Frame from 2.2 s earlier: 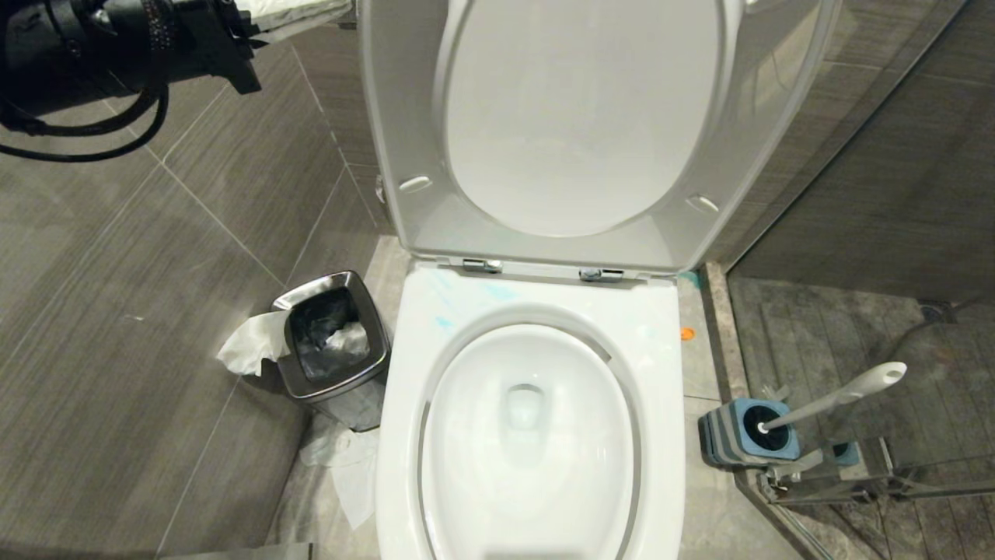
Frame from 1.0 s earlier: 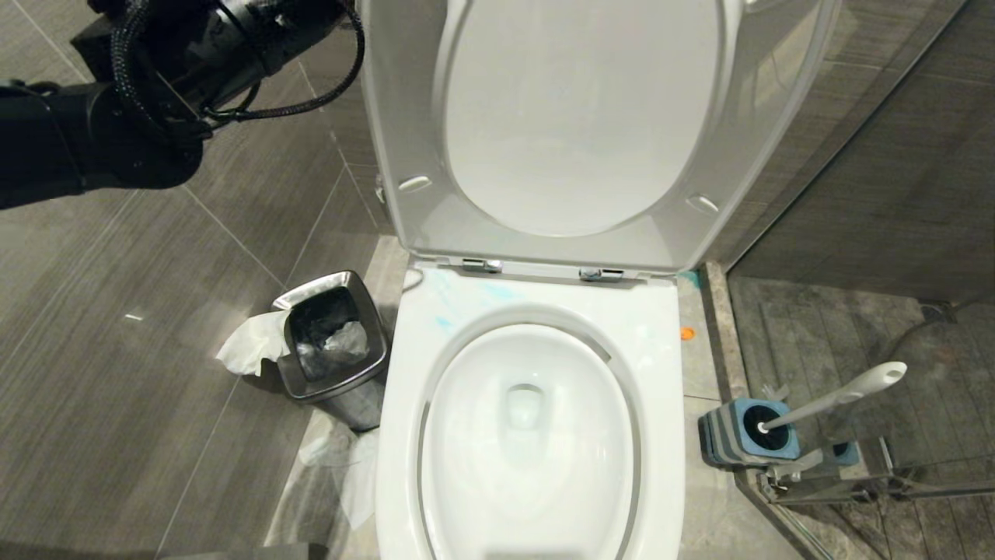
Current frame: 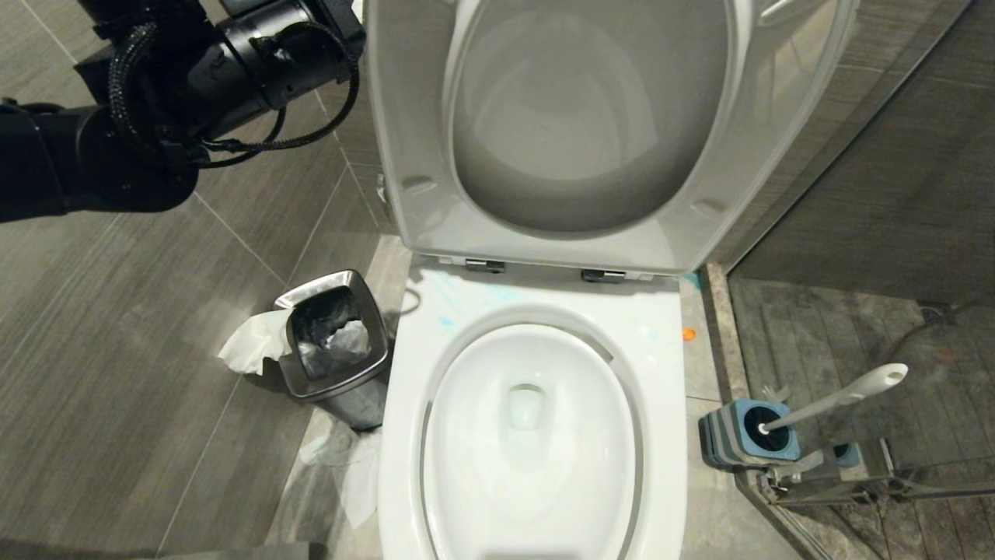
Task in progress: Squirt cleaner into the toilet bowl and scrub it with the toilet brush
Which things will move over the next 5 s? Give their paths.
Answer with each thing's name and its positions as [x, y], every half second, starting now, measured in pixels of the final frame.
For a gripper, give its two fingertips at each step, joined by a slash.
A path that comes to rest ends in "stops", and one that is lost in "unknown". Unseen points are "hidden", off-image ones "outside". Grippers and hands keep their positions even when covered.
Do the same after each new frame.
white toilet lid: [595, 109] [601, 109] [610, 109] [608, 232] [600, 387] [598, 393] [595, 400] [591, 408] [589, 421] [588, 434] [580, 426]
white toilet seat ring: [595, 117] [603, 117] [613, 114] [608, 245] [597, 412] [595, 421] [592, 429] [588, 436] [586, 448] [585, 460] [577, 452]
robot's left gripper: outside [435, 3]/[436, 2] [408, 27]/[408, 25] [375, 161]/[374, 159] [311, 361]/[310, 361] [277, 185]/[277, 184] [220, 101]/[221, 101] [168, 124]/[169, 124] [151, 116]/[152, 116] stops

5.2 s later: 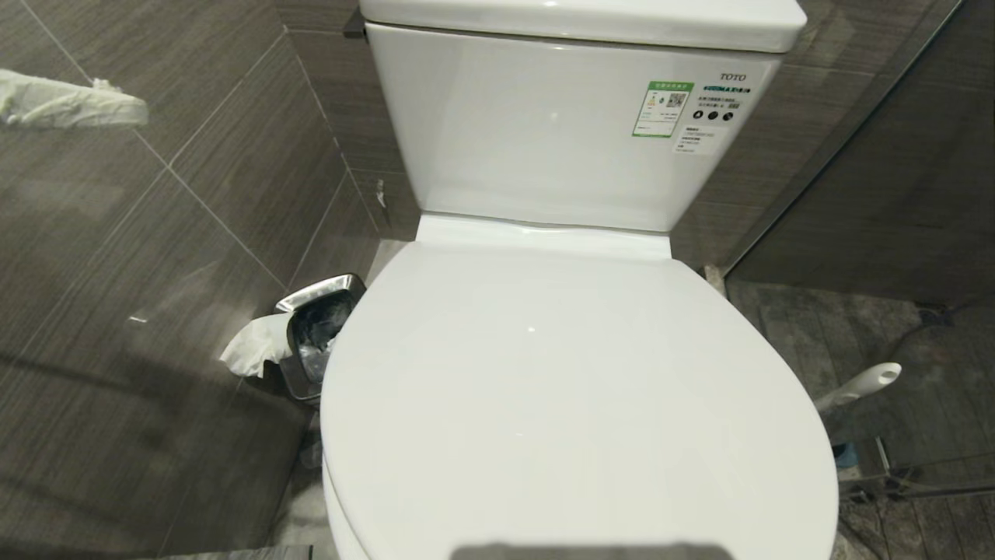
white toilet lid: [575, 418] [558, 404] [547, 389] [544, 390] [544, 393] [544, 399] [541, 413] [538, 426] [533, 436] stops
white toilet seat ring: [572, 445] [555, 437] [544, 426] [541, 425] [541, 429] [540, 433] [537, 437] [535, 441] stops
robot's left gripper: [143, 113]/[144, 113] [147, 121]/[148, 122] [153, 151]/[155, 152] [195, 204]/[196, 205] [368, 252]/[369, 252] [431, 351]/[433, 352] [442, 410]/[444, 411] [434, 428]/[435, 429] [424, 455]/[426, 456] [423, 474]/[425, 474] [431, 484]/[433, 485]

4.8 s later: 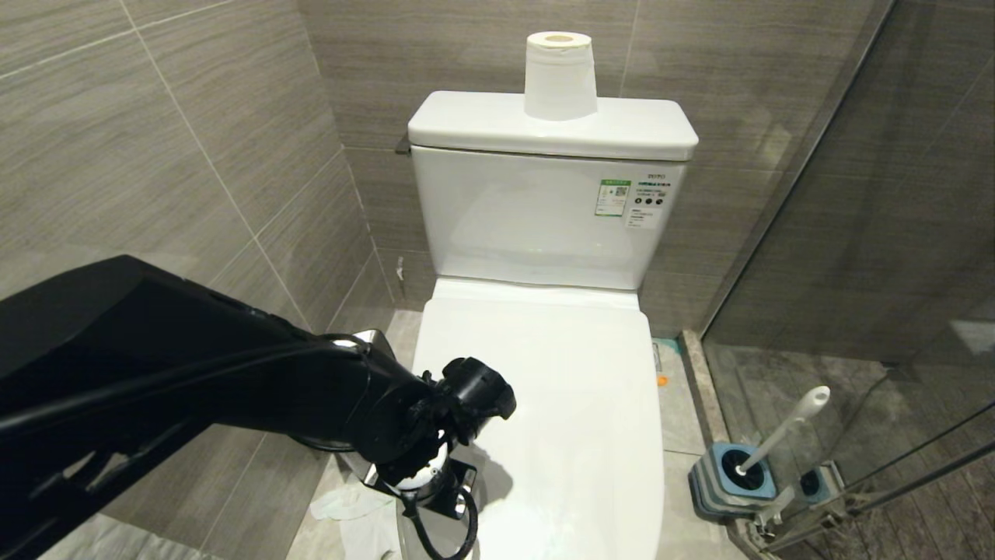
robot's left gripper: [426, 488]/[427, 489] [439, 403]/[441, 404] [351, 228]/[353, 228] [148, 143]/[152, 143] outside outside outside outside outside outside outside

